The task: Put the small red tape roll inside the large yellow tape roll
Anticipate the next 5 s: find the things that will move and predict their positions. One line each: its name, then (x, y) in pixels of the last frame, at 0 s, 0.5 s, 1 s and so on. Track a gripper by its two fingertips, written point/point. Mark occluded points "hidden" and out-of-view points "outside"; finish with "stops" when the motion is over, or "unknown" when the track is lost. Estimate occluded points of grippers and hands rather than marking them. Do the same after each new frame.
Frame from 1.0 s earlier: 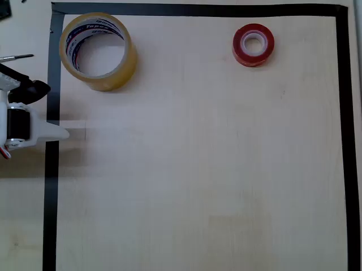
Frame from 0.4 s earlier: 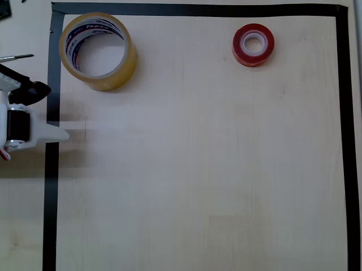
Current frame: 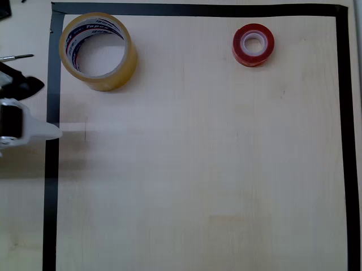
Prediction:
small red tape roll: (253, 45) (253, 45) (253, 45) (253, 45) (253, 45) (253, 45) (250, 49) (242, 50) (233, 41) (230, 37) (230, 36)
gripper: (60, 133)/(60, 133) (119, 109)/(119, 109) (181, 83)/(181, 83) (194, 77)/(206, 67) (214, 66)/(238, 41) (221, 73)/(245, 49) (217, 77)/(237, 57) (198, 83)/(218, 66) (198, 85)/(218, 67) (216, 77)/(234, 57) (218, 72)/(235, 53)

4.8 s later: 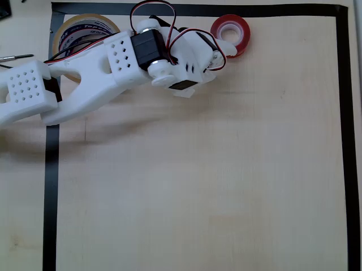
small red tape roll: (230, 36) (230, 36) (230, 36) (228, 37) (221, 56) (215, 88) (212, 123) (173, 93) (104, 32) (86, 40) (93, 47)
gripper: (217, 74)/(234, 55) (223, 67)/(241, 48) (206, 53)/(222, 32) (203, 63)/(220, 43) (197, 73)/(215, 54) (199, 104)/(210, 94) (191, 142)/(198, 138) (172, 113)/(180, 107) (74, 44)/(80, 37) (72, 64)/(77, 58) (79, 64)/(93, 48)

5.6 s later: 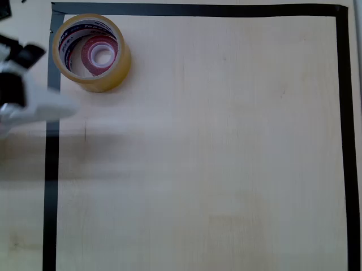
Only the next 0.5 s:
gripper: (76, 111)/(77, 111) (74, 139)/(74, 139)

